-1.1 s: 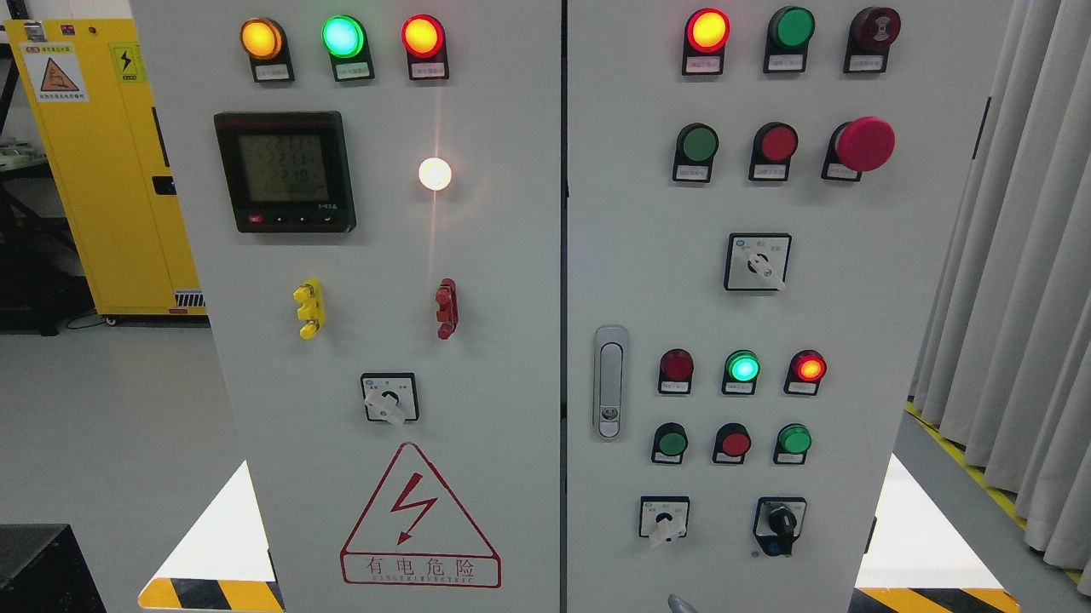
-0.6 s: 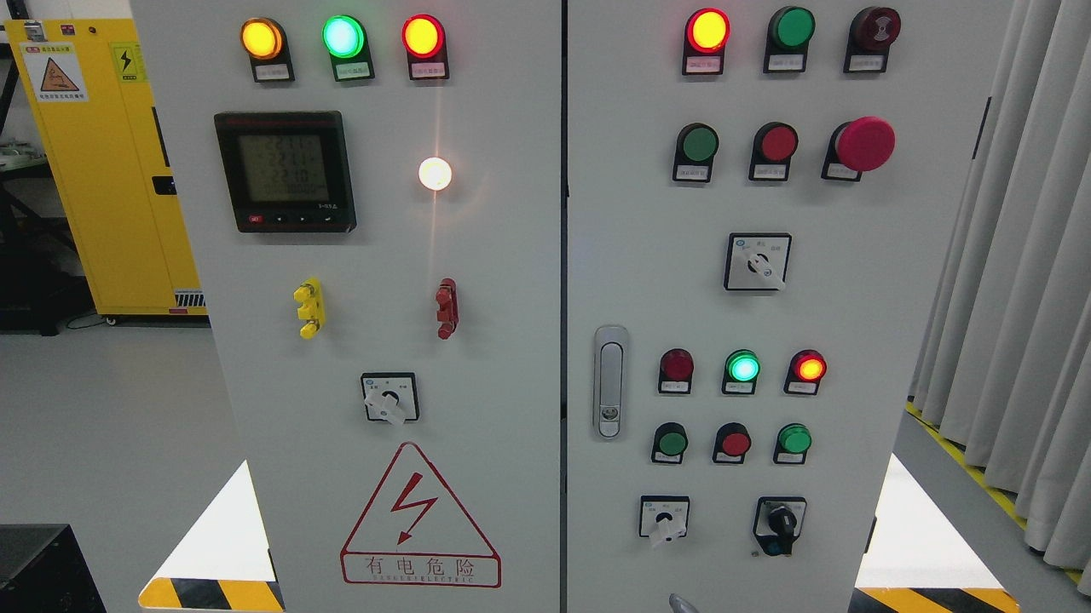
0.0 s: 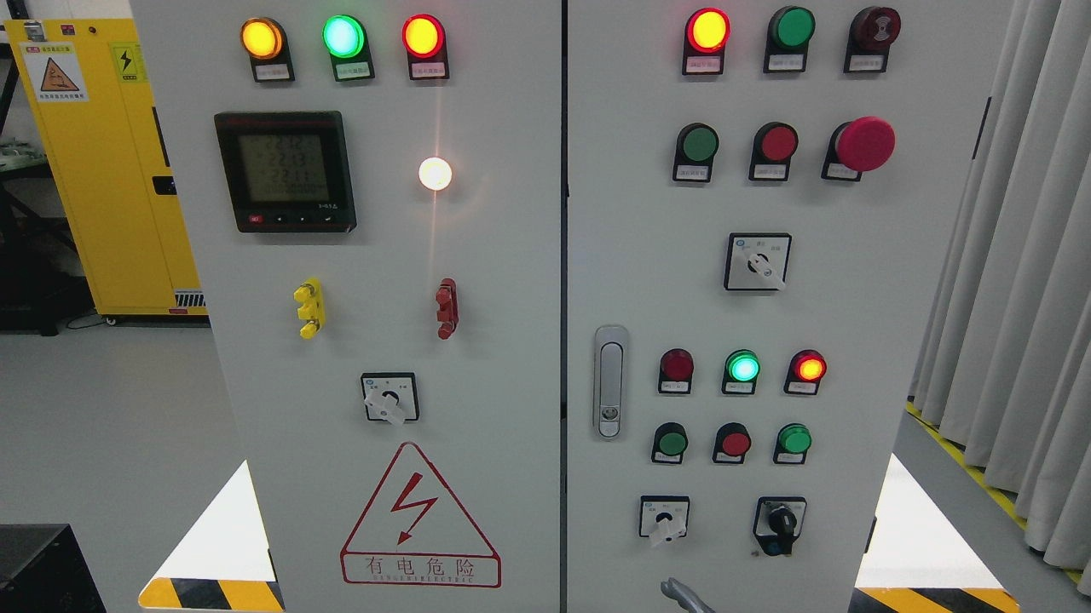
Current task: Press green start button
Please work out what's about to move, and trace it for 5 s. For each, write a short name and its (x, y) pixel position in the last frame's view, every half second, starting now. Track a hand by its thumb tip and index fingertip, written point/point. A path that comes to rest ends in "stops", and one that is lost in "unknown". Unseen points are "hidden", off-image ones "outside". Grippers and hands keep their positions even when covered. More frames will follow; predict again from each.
robot hand: (665, 611)/(668, 579) (664, 597)/(661, 531) (669, 569)/(668, 484) (673, 545)/(670, 460) (674, 536)/(673, 455) (675, 532)/(675, 452) (675, 528)/(675, 450) (675, 527)/(675, 450) (675, 525)/(674, 447) (674, 522)/(672, 442) (669, 533)/(673, 451)

